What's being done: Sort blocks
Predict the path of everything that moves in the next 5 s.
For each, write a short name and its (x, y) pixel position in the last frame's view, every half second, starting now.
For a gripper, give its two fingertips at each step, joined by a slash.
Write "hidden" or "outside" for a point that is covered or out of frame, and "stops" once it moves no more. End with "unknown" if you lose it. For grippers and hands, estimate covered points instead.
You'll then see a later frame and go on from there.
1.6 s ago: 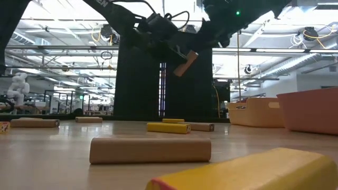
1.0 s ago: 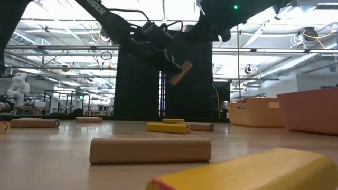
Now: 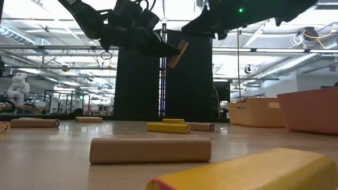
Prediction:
brown wooden block: (178, 54) (180, 49) (181, 44) (190, 41) (203, 39) hidden hidden hidden hidden hidden hidden
brown wooden block: (151, 151) (151, 151) (151, 151) (151, 151) (151, 151) (151, 151) (151, 151) (151, 151) (151, 151) (143, 154) (142, 155)
robot's left gripper: (181, 47)/(180, 46) (184, 39)/(183, 39) (185, 33)/(185, 33) (184, 37)/(183, 36) (161, 53)/(160, 52) (159, 58)/(156, 56) (170, 48)/(164, 40) (178, 44)/(163, 21) (166, 88)/(158, 71) (159, 115)/(156, 111) (168, 57)/(166, 31)
robot's right gripper: (182, 30)/(186, 34) (181, 35)/(187, 39) (180, 30)/(184, 33) (184, 26)/(185, 28) (219, 16)/(219, 23) outside outside outside outside outside outside

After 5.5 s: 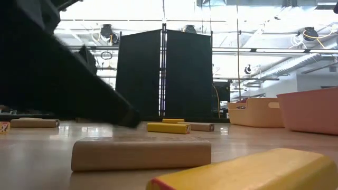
robot's left gripper: (150, 99)/(146, 82) (144, 135)/(137, 153) (129, 91)/(120, 89) outside outside outside outside outside outside outside (141, 1)/(144, 2)

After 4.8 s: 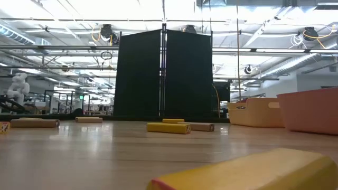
brown wooden block: (35, 123) (35, 123) (35, 123) (35, 123) (35, 123) (35, 123) (35, 123) (35, 123) (35, 123) (140, 59) (167, 9)
robot's left gripper: outside (145, 44)/(143, 40) (154, 50)/(151, 47) (150, 59)/(144, 57) (137, 81)/(129, 81) (78, 96)/(68, 96) (56, 102)/(44, 101) (42, 123)/(27, 125) (40, 123)/(35, 123) (162, 34)/(158, 30) outside
robot's right gripper: outside outside/(260, 8) outside outside outside outside outside outside outside outside outside

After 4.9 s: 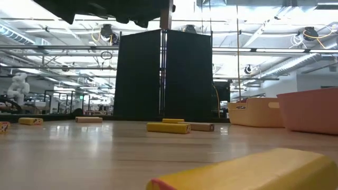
brown wooden block: (166, 9) (168, 7) (172, 3) (173, 3) hidden hidden hidden hidden hidden hidden hidden
brown wooden block: (196, 127) (196, 127) (196, 127) (196, 127) (196, 127) (196, 127) (196, 127) (196, 127) (204, 103) (214, 73) (224, 43)
robot's left gripper: outside outside outside outside (162, 30)/(157, 27) (198, 72)/(194, 72) (205, 108)/(200, 109) (199, 120)/(193, 122) (198, 128)/(195, 129) (211, 98)/(209, 97) (229, 34)/(226, 31)
robot's right gripper: outside outside outside outside outside outside outside outside outside outside/(297, 2) (253, 15)/(254, 22)

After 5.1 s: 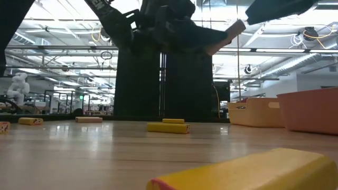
brown wooden block: (226, 37) (226, 32) (227, 32) (227, 34) (249, 32) hidden hidden hidden hidden hidden hidden
robot's left gripper: (230, 30)/(227, 27) (232, 21)/(229, 19) (231, 22)/(229, 20) (232, 24)/(229, 22) (227, 30)/(223, 25) (199, 65)/(193, 61) (197, 68)/(190, 64) (197, 68)/(189, 63) (166, 98)/(154, 94) (114, 117)/(106, 119) (95, 111)/(96, 110)
robot's right gripper: (246, 17)/(248, 23) (228, 28)/(234, 31) (220, 23)/(226, 27) (222, 26)/(224, 28) (237, 23)/(238, 27) outside outside outside outside outside/(285, 18) (271, 72)/(269, 70)

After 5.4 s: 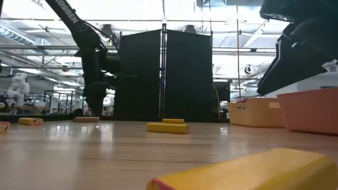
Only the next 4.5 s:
brown wooden block: (87, 120) (87, 120) (86, 120) (86, 120) (134, 94) (173, 43) (177, 30) (177, 25) (181, 28) hidden
robot's left gripper: (96, 113)/(99, 112) (92, 110)/(95, 111) (85, 114)/(88, 116) (83, 117)/(86, 118) (133, 93)/(133, 90) (177, 39)/(173, 37) (183, 23)/(179, 22) (183, 18)/(178, 17) (185, 22)/(179, 21) (164, 67)/(156, 64)
robot's right gripper: (259, 92)/(260, 87) (259, 98)/(259, 92) (257, 98)/(257, 92) (254, 96)/(255, 92) (235, 87)/(239, 85) (193, 32)/(203, 32) (173, 10)/(184, 17) (172, 14)/(182, 19) (175, 16)/(179, 18) outside/(296, 9)

